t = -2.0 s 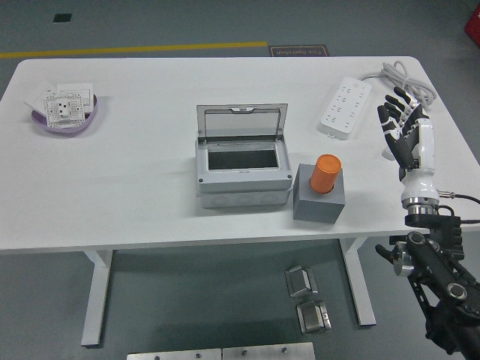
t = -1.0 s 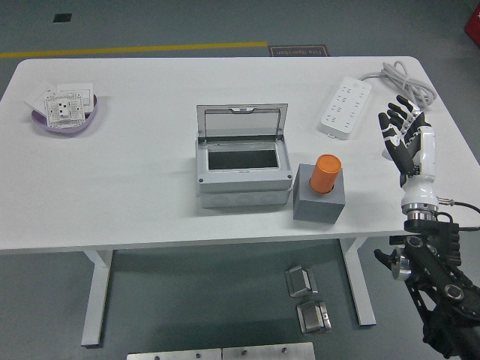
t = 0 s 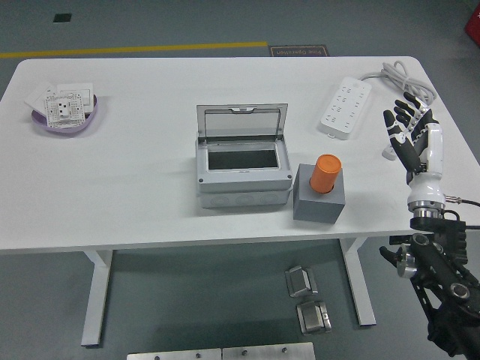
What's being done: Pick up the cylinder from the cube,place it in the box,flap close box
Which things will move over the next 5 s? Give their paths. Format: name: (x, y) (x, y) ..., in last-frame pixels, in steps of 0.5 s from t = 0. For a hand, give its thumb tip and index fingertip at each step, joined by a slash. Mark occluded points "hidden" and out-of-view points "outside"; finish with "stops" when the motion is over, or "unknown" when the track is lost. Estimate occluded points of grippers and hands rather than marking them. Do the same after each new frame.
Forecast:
orange cylinder: (325, 174) (325, 174) (325, 174) (325, 174) (325, 174) (325, 174) (326, 174) (325, 173) (322, 169) (314, 161) (282, 150)
black and white robot hand: (386, 112)/(404, 93) (391, 110)/(409, 91) (395, 106)/(414, 88) (384, 111)/(402, 93) (339, 128)/(354, 109) (315, 151)/(328, 133) (305, 159)/(318, 138) (308, 165)/(314, 141) (304, 169)/(302, 147) (295, 161)/(292, 147) (263, 152)/(257, 139)

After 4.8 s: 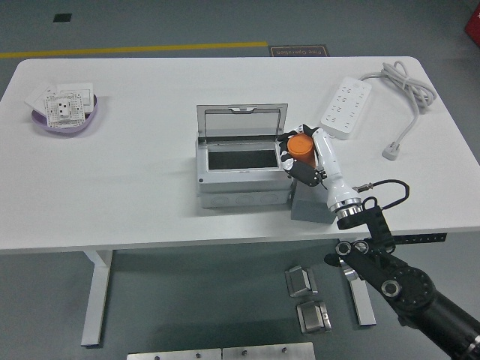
orange cylinder: (302, 151) (252, 147) (244, 152) (241, 154) (239, 159) (255, 164) (258, 164) (259, 165) (259, 165) (260, 167) (259, 173)
grey box with clear hinged lid: (244, 162) (244, 162) (244, 162) (244, 162) (244, 162) (244, 162) (244, 162) (244, 162) (244, 164) (244, 170) (242, 175)
black and white robot hand: (283, 152)/(278, 138) (233, 152)/(226, 139) (223, 157)/(216, 146) (223, 162)/(215, 150) (217, 166)/(201, 141) (209, 162)/(205, 133) (206, 114)/(206, 85) (213, 96)/(216, 68) (222, 120)/(224, 96) (222, 147)/(221, 121) (216, 165)/(214, 138)
human hand on the right: outside outside outside outside outside outside outside (138, 69)/(150, 74) (212, 119)/(226, 122) (210, 117)/(226, 131) (208, 120)/(224, 129)
human hand on the left: outside outside outside outside outside outside outside outside (23, 26)/(17, 25) (22, 26)/(16, 26) (13, 25)/(6, 24)

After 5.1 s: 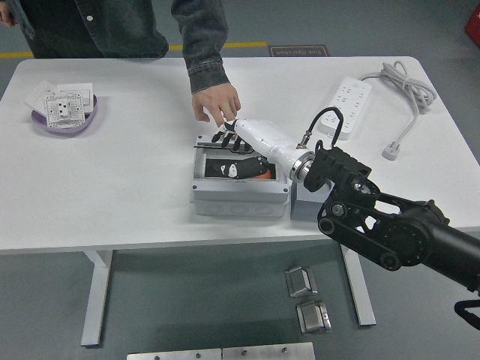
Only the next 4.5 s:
black and white robot hand: (214, 168)/(212, 140) (225, 165)/(223, 139) (265, 112)/(272, 85) (366, 106)/(379, 88) (405, 101)/(409, 88) (417, 96)/(424, 85) (436, 94)/(443, 81) (441, 93)/(452, 79) stops
human hand on the right: (207, 121)/(223, 128) (205, 119)/(225, 137) outside outside outside outside outside outside outside outside

